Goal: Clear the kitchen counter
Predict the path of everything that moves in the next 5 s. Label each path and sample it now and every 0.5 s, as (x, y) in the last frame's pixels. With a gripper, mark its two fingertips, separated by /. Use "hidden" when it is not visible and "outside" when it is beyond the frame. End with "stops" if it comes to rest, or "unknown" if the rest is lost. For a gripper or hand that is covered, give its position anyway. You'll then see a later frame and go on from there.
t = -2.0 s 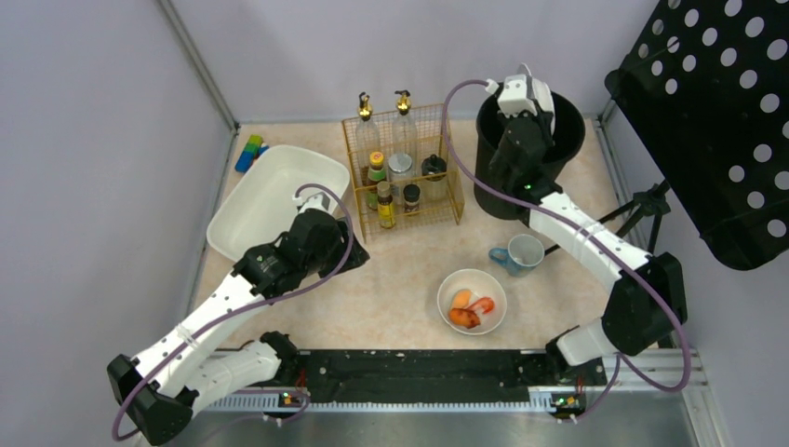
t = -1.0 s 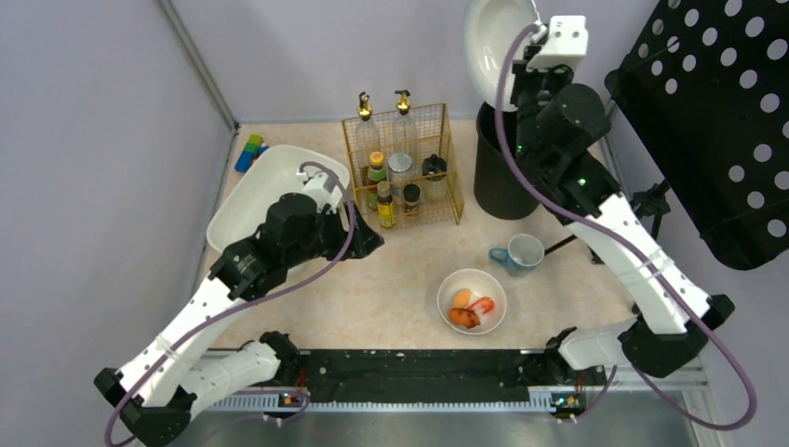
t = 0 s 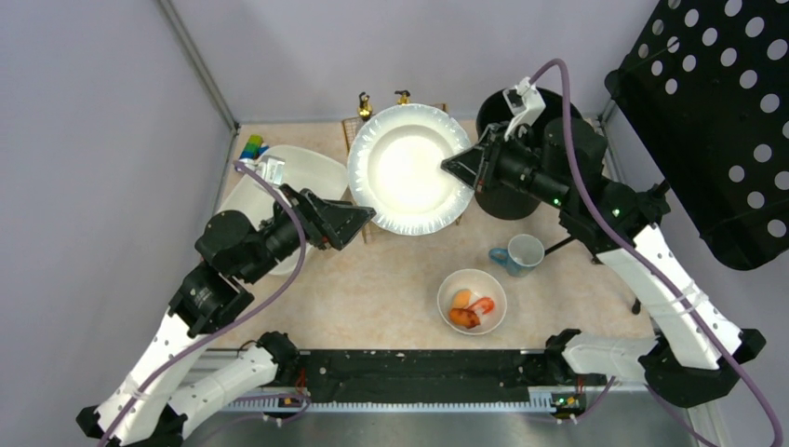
white plate: (411, 169) (402, 177) (398, 187) (396, 191) (353, 196) (309, 201) (296, 201) (291, 191) (291, 189) (303, 196) (307, 191)
robot's left gripper: (353, 203)/(374, 208) (358, 201)/(379, 204) (370, 200)/(379, 200) (369, 201)/(373, 200) (342, 214)/(347, 213) (283, 217)/(289, 215) (278, 218)/(284, 215) (263, 206)/(267, 201) (274, 209)/(276, 204) (293, 220)/(295, 215) (296, 213)/(299, 206)
robot's right gripper: (445, 162)/(447, 161) (436, 168)/(438, 167) (428, 180)/(431, 179) (426, 181)/(428, 180) (418, 175)/(436, 169) (430, 194)/(450, 188) (422, 204)/(439, 198) (419, 216)/(435, 210) (432, 221)/(446, 213) (440, 233)/(454, 225) (442, 236)/(457, 227)

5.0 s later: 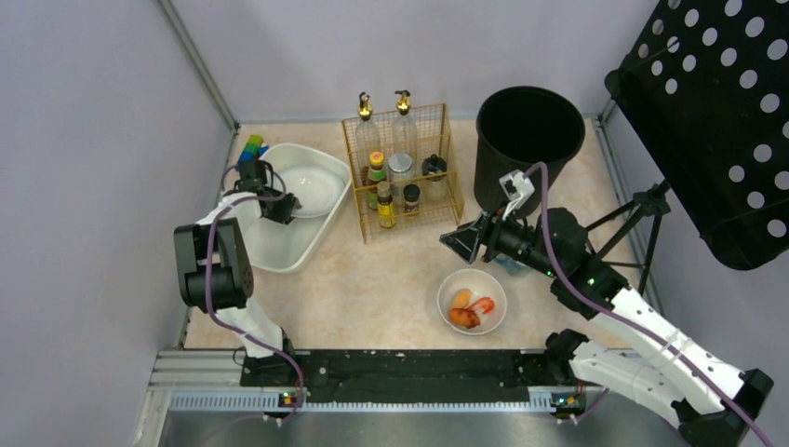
green bowl with white interior: (471, 303) (471, 303) (471, 303) (471, 303) (471, 303) (470, 301) (468, 298) (464, 285) (454, 264) (455, 192) (462, 118)
light orange food piece: (461, 299) (461, 299) (461, 299) (461, 299) (461, 299) (460, 297) (460, 294) (456, 280) (446, 258) (447, 187) (456, 113)
brown toy chicken piece: (464, 317) (464, 317) (464, 317) (464, 317) (464, 317) (462, 316) (460, 313) (456, 300) (448, 279) (446, 208) (450, 134)
red toy shrimp: (482, 305) (482, 305) (482, 305) (482, 305) (482, 305) (481, 305) (479, 304) (475, 290) (465, 267) (466, 198) (472, 128)
robot's left gripper: (297, 215)/(300, 207) (293, 238)/(306, 210) (279, 224)/(295, 194) (324, 237)/(351, 221) (377, 271)/(407, 270) (393, 278)/(422, 280) (393, 277)/(422, 280) (394, 266)/(424, 270) (396, 255)/(427, 259) (378, 235)/(408, 239) (373, 256)/(402, 258)
robot's right gripper: (442, 236)/(457, 227) (440, 236)/(455, 228) (445, 247)/(463, 243) (485, 268)/(506, 269) (496, 289)/(517, 293) (496, 305)/(509, 309) (493, 306)/(495, 307) (492, 295)/(494, 295) (483, 268)/(485, 268) (477, 208)/(480, 208) (491, 125)/(493, 126)

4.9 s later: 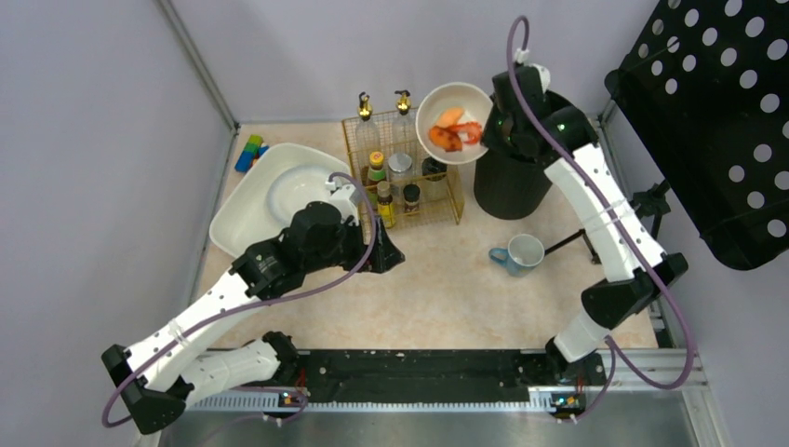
green bowl with white interior: (457, 122) (494, 87) (524, 94) (524, 96) (523, 96) (519, 96) (511, 105) (509, 90) (508, 65) (492, 131) (447, 224)
light orange food piece: (450, 117) (494, 82) (525, 91) hidden hidden hidden hidden hidden hidden hidden hidden
brown toy chicken piece: (445, 138) (485, 103) (518, 106) hidden hidden hidden hidden hidden hidden hidden hidden
red toy shrimp: (467, 132) (505, 99) hidden hidden hidden hidden hidden hidden hidden hidden hidden
robot's left gripper: (374, 254)/(403, 256) (369, 259)/(397, 262) (371, 258)/(400, 261) (372, 261)/(400, 263) (371, 262)/(399, 263) (367, 264)/(394, 265) (364, 267)/(391, 268) (363, 266)/(390, 268) (363, 263)/(391, 265) (360, 237)/(390, 238) (359, 230)/(393, 231)
robot's right gripper: (486, 137)/(489, 138) (528, 103)/(531, 104) (560, 106)/(563, 107) (559, 120)/(561, 121) (550, 108)/(552, 108) (549, 96)/(551, 96) (534, 96)/(536, 96) (536, 90)/(538, 89) (550, 66)/(553, 66) (542, 120)/(545, 120) (474, 216)/(477, 215)

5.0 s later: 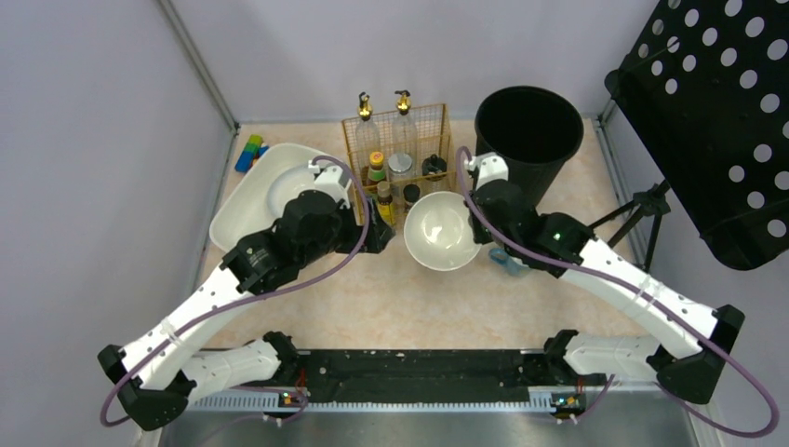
green bowl with white interior: (444, 231) (418, 238) (400, 221) (402, 226) (399, 231) (380, 243) (341, 223) (297, 191) (293, 183) (297, 186) (300, 188)
robot's left gripper: (359, 229)/(393, 231) (362, 230)/(396, 232) (368, 235)/(393, 237) (370, 236)/(386, 237) (369, 234)/(373, 234) (351, 252)/(355, 253) (311, 237)/(315, 236) (277, 216)/(280, 213) (280, 203)/(282, 200) (286, 212)/(288, 209) (290, 214)/(292, 211)
robot's right gripper: (472, 218)/(475, 217) (442, 230)/(444, 230) (424, 212)/(426, 212) (427, 217)/(429, 216) (425, 221)/(428, 220) (402, 221)/(429, 212) (423, 232)/(451, 223) (432, 243)/(459, 235) (459, 248)/(485, 240) (472, 259)/(498, 250) (479, 262)/(506, 254)

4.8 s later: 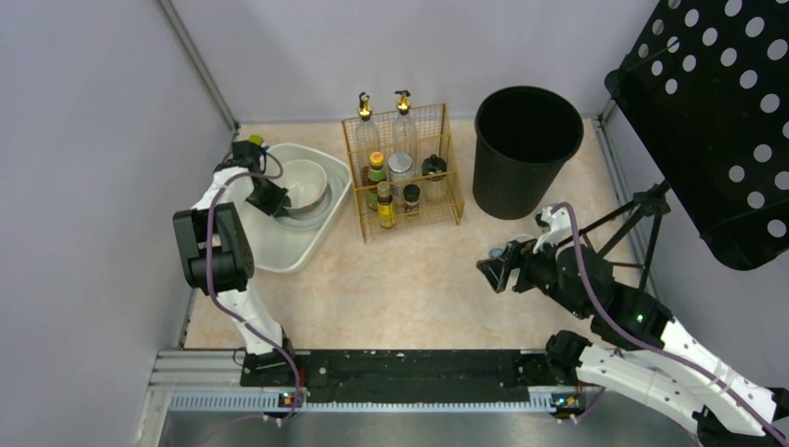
blue mug: (521, 254) (521, 254) (521, 254) hidden (521, 254) (521, 254) (519, 254) (510, 255) (465, 259) (419, 298) (398, 290)
robot's left gripper: (288, 213)/(290, 210) (288, 214)/(294, 204) (287, 210)/(296, 196) (298, 218)/(309, 204) (329, 247)/(343, 239) (335, 251)/(349, 244) (334, 248)/(348, 242) (335, 248)/(349, 242) (342, 252)/(354, 248) (345, 257)/(359, 255) (360, 272)/(374, 273)
robot's right gripper: (479, 262)/(505, 253) (480, 262)/(506, 254) (477, 263)/(508, 256) (484, 258)/(518, 259) (489, 248)/(520, 253) (495, 238)/(520, 245) (497, 246)/(505, 248) (499, 247)/(501, 248) (453, 254)/(454, 253) (415, 307)/(415, 305) (394, 309)/(394, 307)

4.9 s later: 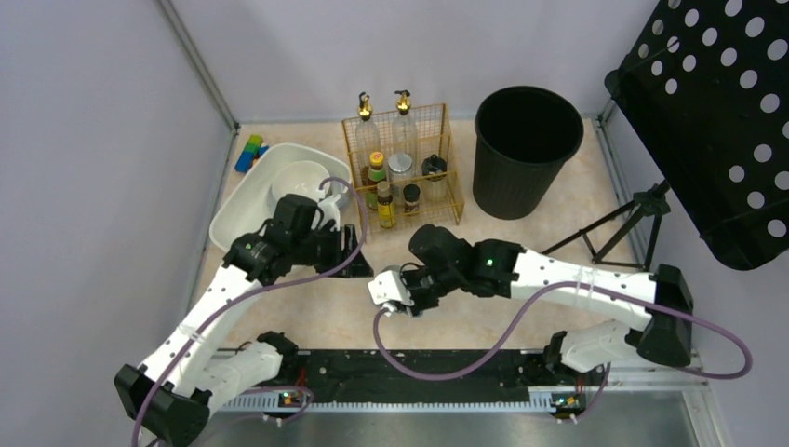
blue mug: (399, 290) (391, 291) (387, 290) (386, 290) (386, 290) (384, 289) (381, 287) (373, 277) (350, 239) (298, 218) (267, 220)
robot's left gripper: (359, 272)/(372, 272) (361, 274)/(376, 276) (362, 277)/(370, 279) (361, 277)/(368, 279) (362, 279)/(368, 281) (361, 279)/(366, 280) (355, 274)/(359, 276) (354, 269)/(357, 270) (331, 235)/(334, 235) (268, 211)/(271, 209) (245, 225)/(247, 224)
robot's right gripper: (395, 308)/(394, 305) (391, 314)/(389, 312) (382, 308)/(381, 306) (381, 307)/(380, 305) (380, 307)/(379, 305) (378, 305)/(377, 303) (367, 303)/(361, 290) (370, 292)/(363, 274) (403, 274)/(403, 254) (402, 278)/(405, 258) (395, 281)/(400, 263)

